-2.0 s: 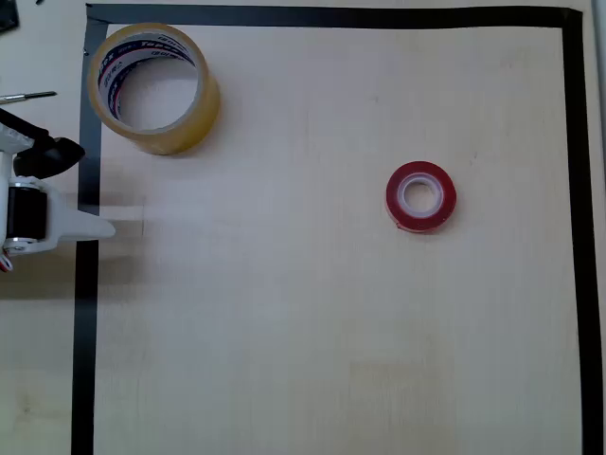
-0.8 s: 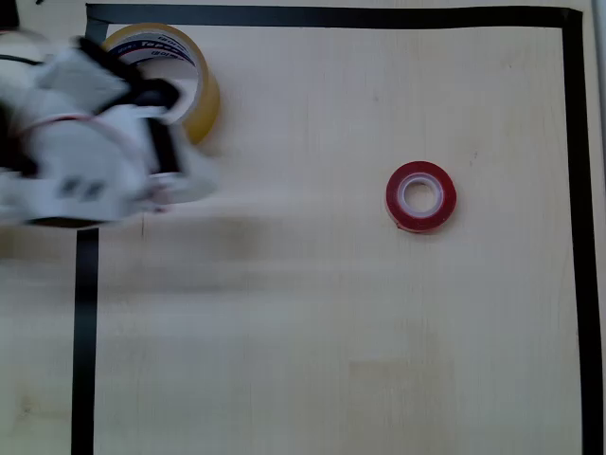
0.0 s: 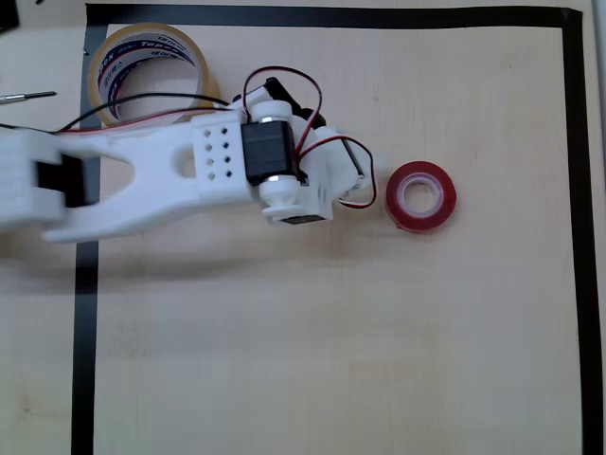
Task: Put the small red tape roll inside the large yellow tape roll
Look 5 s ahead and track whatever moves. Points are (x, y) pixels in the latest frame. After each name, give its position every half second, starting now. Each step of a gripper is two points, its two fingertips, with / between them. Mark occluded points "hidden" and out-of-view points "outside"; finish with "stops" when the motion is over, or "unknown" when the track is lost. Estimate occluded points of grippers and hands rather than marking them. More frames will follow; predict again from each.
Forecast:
small red tape roll: (420, 196) (423, 198) (423, 198) (423, 198) (423, 198) (423, 198) (423, 198) (414, 201) (401, 205) (390, 208) (384, 210)
gripper: (331, 204)/(369, 187) (357, 221)/(415, 196) (346, 249)/(402, 230) (301, 236)/(351, 217) (308, 214)/(328, 204) (346, 201)/(346, 200) (403, 187)/(403, 186) (425, 216)/(425, 215) (410, 212)/(410, 211) (381, 215)/(385, 213) (377, 207)/(408, 190)

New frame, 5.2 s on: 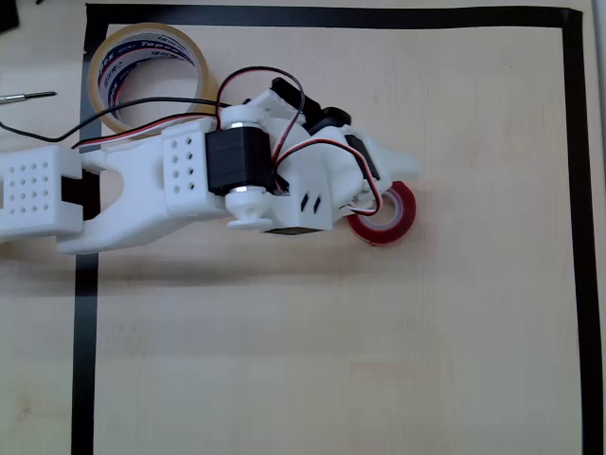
small red tape roll: (381, 210) (382, 211) (383, 212) (383, 212) (375, 209) (354, 191) (325, 170) (261, 139) (196, 109) (161, 94) (169, 103)
gripper: (374, 204)/(406, 187) (325, 222)/(357, 208) (321, 222)/(353, 209) (337, 222)/(369, 208) (320, 237)/(352, 225) (309, 241)/(318, 238) (283, 173)/(293, 168) (128, 104)/(138, 97) (131, 107)/(140, 101) (128, 116)/(147, 103) (140, 107)/(162, 90)

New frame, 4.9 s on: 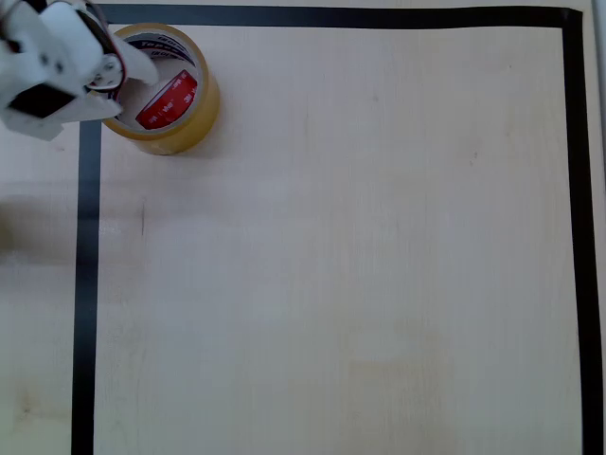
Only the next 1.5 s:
gripper: (121, 108)/(143, 91) (233, 191)/(236, 190) (167, 223)/(167, 223) (109, 238)/(109, 238)

